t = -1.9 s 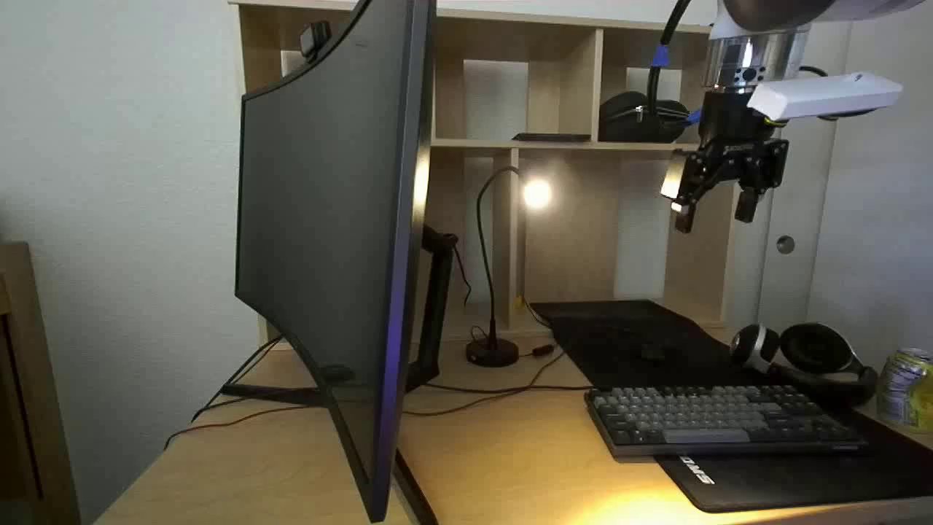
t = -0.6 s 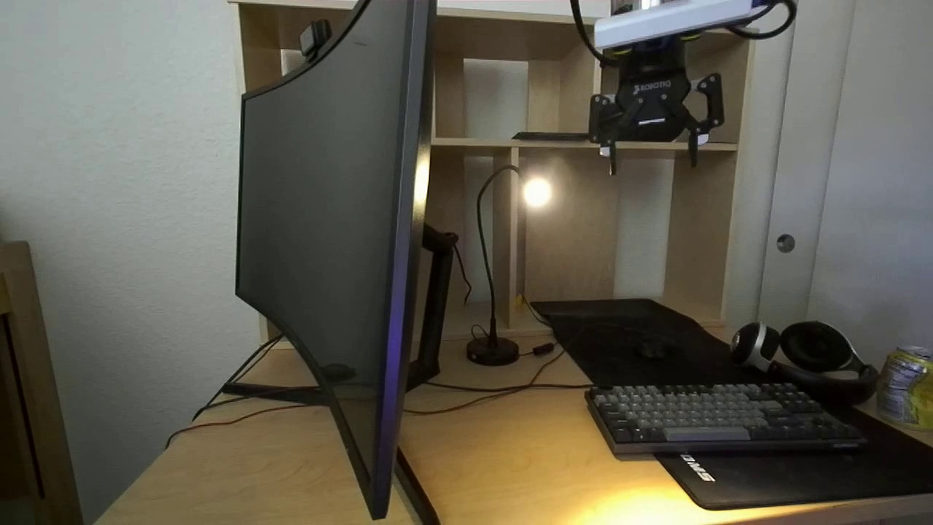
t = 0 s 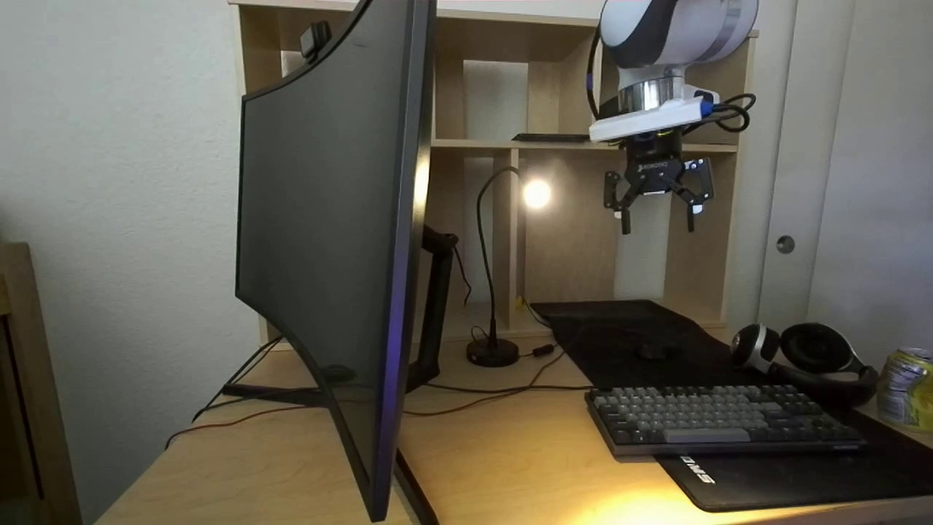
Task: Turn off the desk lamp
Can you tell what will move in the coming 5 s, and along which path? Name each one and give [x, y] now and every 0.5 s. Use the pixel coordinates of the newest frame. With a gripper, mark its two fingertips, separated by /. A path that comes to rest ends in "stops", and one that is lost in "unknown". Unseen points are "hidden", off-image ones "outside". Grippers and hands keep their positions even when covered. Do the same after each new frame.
gripper: [688, 230]/[629, 233] [645, 245]/[596, 241] [602, 261]/[567, 251] [588, 293]/[557, 281] [578, 305]/[551, 291] [566, 325]/[546, 307] [563, 342]/[543, 324] [559, 359]/[538, 341] [562, 359]/[540, 341] stops

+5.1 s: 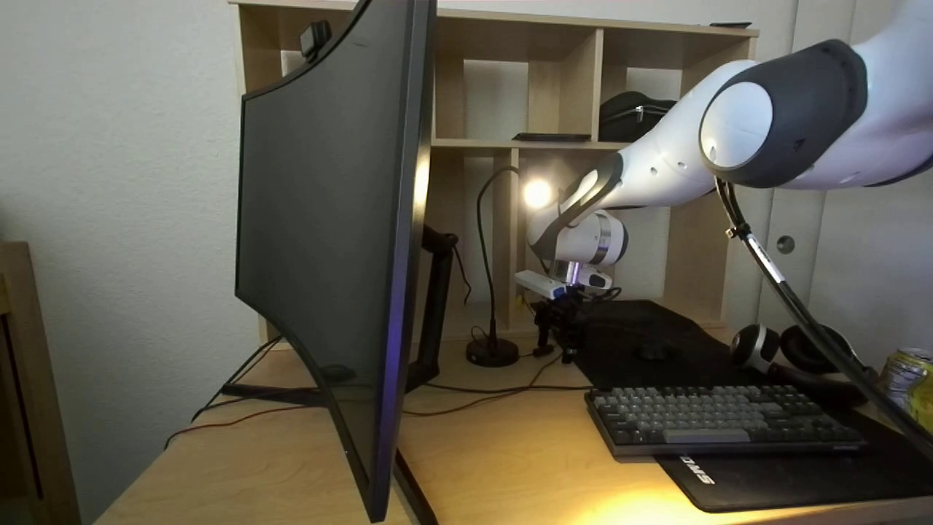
gripper: [566, 362]/[543, 346] [560, 360]/[538, 343] [564, 360]/[541, 343] [565, 361]/[542, 344] [566, 363]/[542, 347] [567, 364]/[543, 348] [558, 354]/[543, 346] [562, 350]/[549, 344] [566, 339]/[542, 326] [566, 338]/[542, 325] [567, 346]/[542, 334]

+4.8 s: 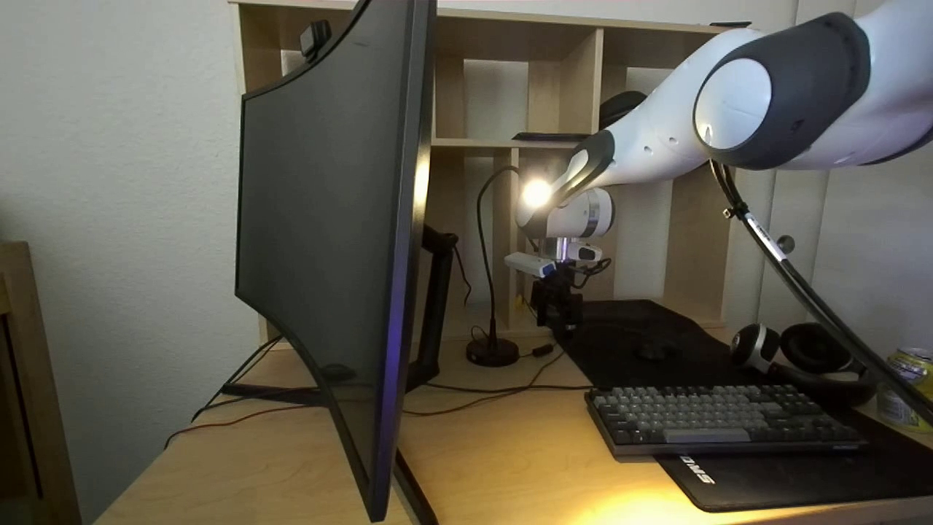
gripper: [566, 339]/[542, 326] [566, 358]/[540, 344] [566, 361]/[540, 347] [567, 366]/[541, 353] [561, 361]/[547, 353] [560, 358]/[554, 355] [564, 358]/[558, 355] [570, 358]/[559, 353] [574, 360]/[554, 349] [570, 359]/[546, 347] [563, 359]/[552, 353]

